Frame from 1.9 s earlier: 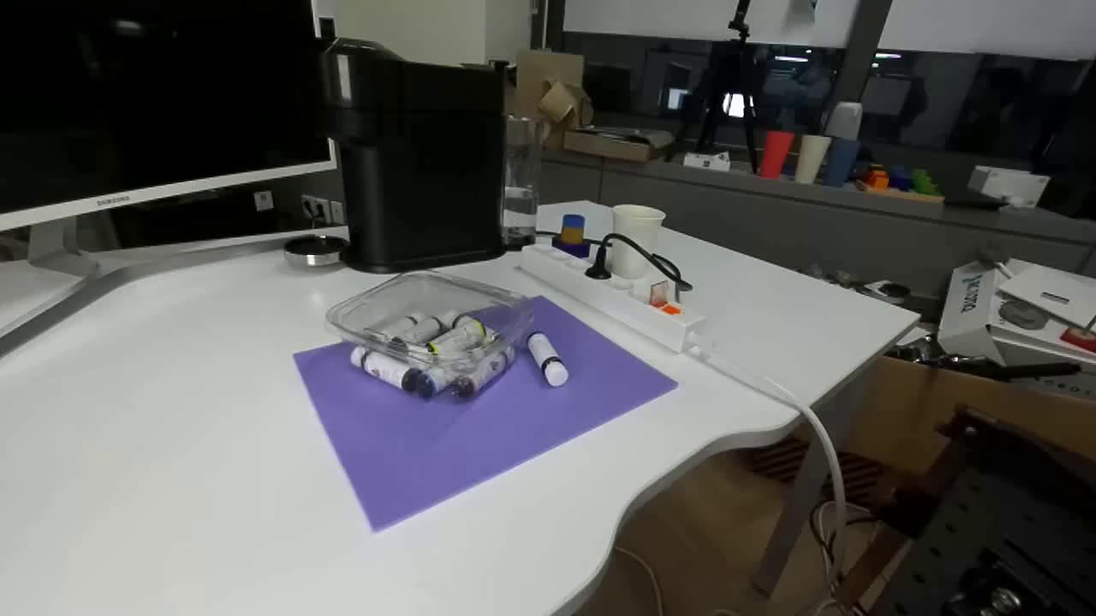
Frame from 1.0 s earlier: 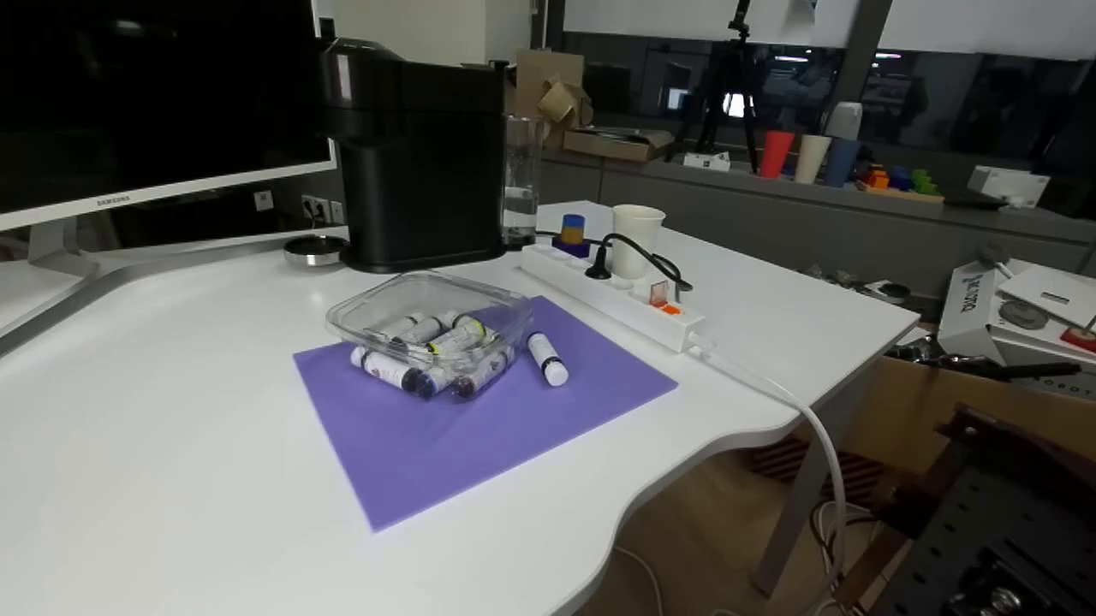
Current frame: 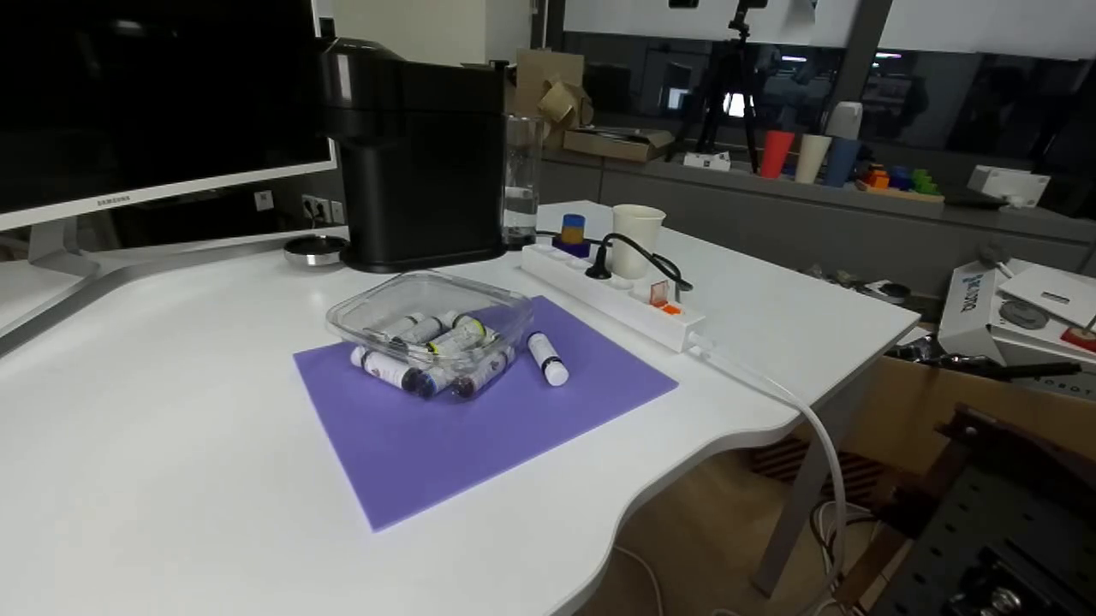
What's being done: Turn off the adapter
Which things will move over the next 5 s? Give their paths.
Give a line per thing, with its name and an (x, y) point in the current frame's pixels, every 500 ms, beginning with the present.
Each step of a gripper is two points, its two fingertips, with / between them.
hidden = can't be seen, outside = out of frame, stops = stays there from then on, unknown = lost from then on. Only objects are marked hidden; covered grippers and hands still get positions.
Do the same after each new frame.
gripper: (747, 5)/(685, 7) (722, 105)/(673, 119) (716, 162)/(671, 178) (705, 164)/(660, 183) (695, 225)/(658, 242) (673, 261)/(660, 268) (664, 272)/(661, 273) (660, 271)/(657, 272) (658, 259)/(655, 262) (678, 242)/(656, 256) (673, 266)/(671, 267)

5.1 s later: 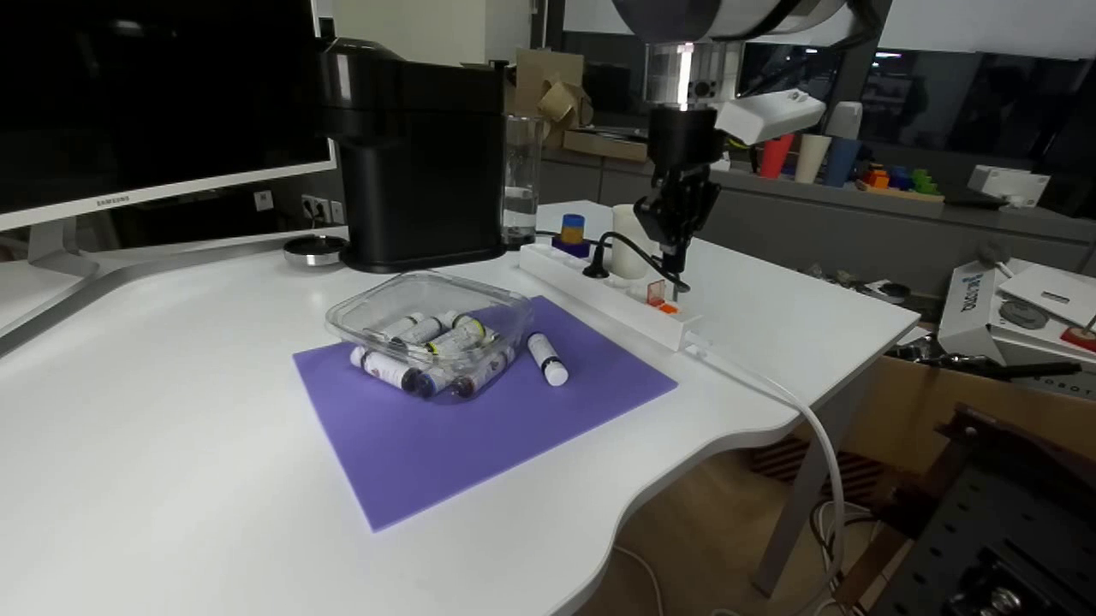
gripper: (672, 268)/(672, 269) (676, 288)/(675, 288) (670, 295)/(669, 295) (665, 301)/(665, 302) (666, 302)/(666, 302) (664, 307)/(663, 307) (663, 307)/(662, 307) (667, 305)/(667, 305) stops

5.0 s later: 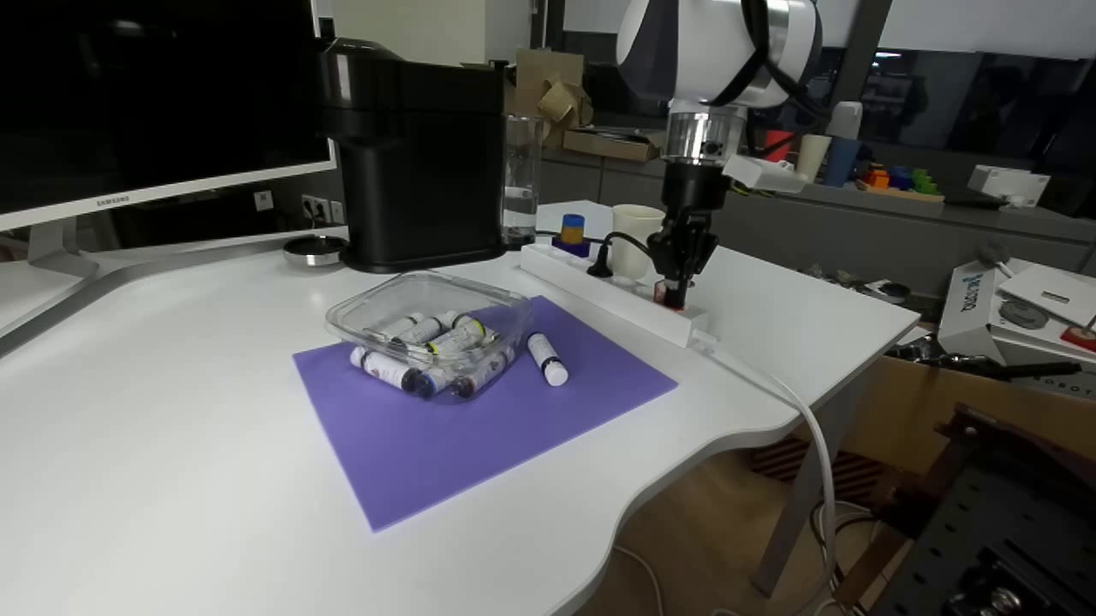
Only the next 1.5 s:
gripper: (674, 305)/(674, 306) (674, 304)/(673, 304) (683, 269)/(676, 277) (694, 207)/(670, 222)

